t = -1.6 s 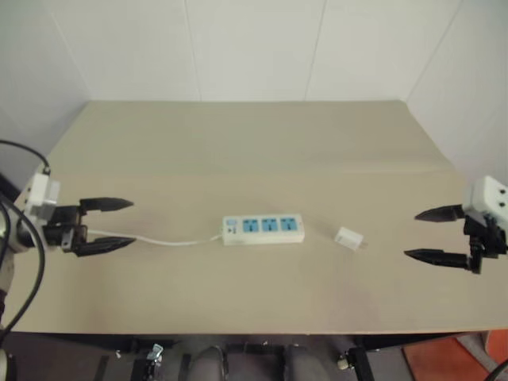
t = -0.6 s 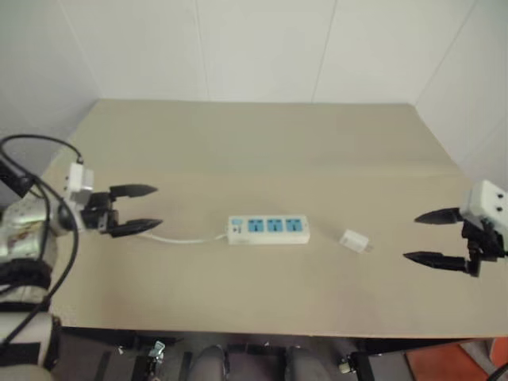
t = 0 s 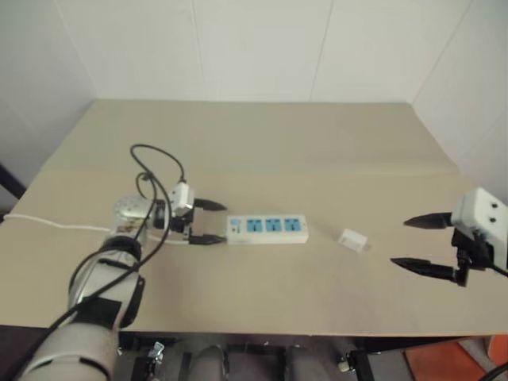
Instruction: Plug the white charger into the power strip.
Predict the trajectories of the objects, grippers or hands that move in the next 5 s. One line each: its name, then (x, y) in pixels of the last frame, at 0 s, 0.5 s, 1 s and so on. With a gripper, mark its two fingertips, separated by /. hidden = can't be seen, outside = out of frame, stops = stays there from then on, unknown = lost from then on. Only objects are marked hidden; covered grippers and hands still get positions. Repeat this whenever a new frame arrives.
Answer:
white power strip with blue sockets: (267, 229) (268, 229) (269, 229) (267, 233) (268, 234) (272, 233) (273, 238) (274, 243) stops
white charger: (353, 240) (353, 240) (353, 240) (353, 240) (353, 240) (353, 240) (353, 240) (353, 240) (353, 240) (353, 240) (339, 221)
left gripper: (228, 209)/(228, 239) (237, 211)/(240, 241) (243, 214)/(248, 244) (237, 219)/(242, 250) (236, 220)/(242, 250) (239, 220)/(245, 246) (241, 223)/(244, 250) (243, 226)/(244, 255) stops
right gripper: (403, 223)/(390, 260) (403, 223)/(389, 260) (402, 224)/(388, 260) (398, 226)/(383, 261) (397, 227)/(382, 260) (393, 226)/(378, 257) (373, 223)/(358, 248) (352, 220)/(337, 238) (350, 226)/(336, 244) (350, 232)/(337, 250) (332, 210)/(321, 227)

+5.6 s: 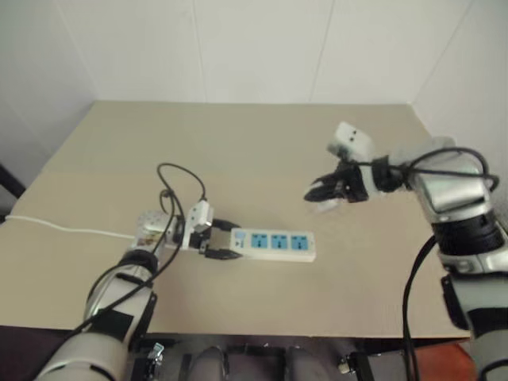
white charger: (322, 198) (280, 211) (265, 219) (259, 223) (255, 226) (255, 227) (256, 227) (257, 228) (259, 231) stops
right gripper: (311, 185)/(303, 198) (272, 198)/(266, 210) (257, 205)/(253, 218) (251, 210)/(248, 222) (247, 213)/(244, 226) (247, 214)/(244, 227) (249, 214)/(245, 227) (250, 215)/(247, 228) (252, 217)/(248, 230) stops

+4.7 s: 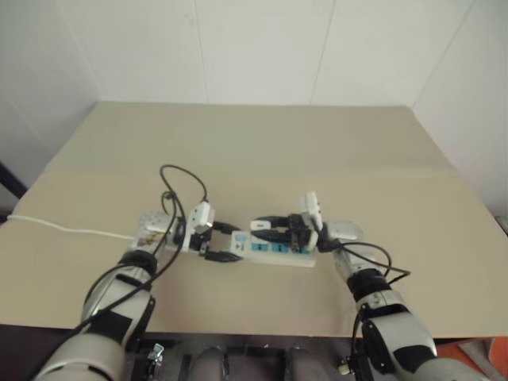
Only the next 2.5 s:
left gripper: (242, 231)/(243, 258) (241, 231)/(243, 258) (241, 232)/(242, 259) (240, 232)/(241, 259) (240, 234)/(242, 266) (217, 220)/(213, 253)
right gripper: (255, 219)/(251, 233) (254, 220)/(250, 233) (253, 221)/(249, 234) (257, 214)/(250, 236) (266, 213)/(260, 240) (305, 210)/(301, 240)

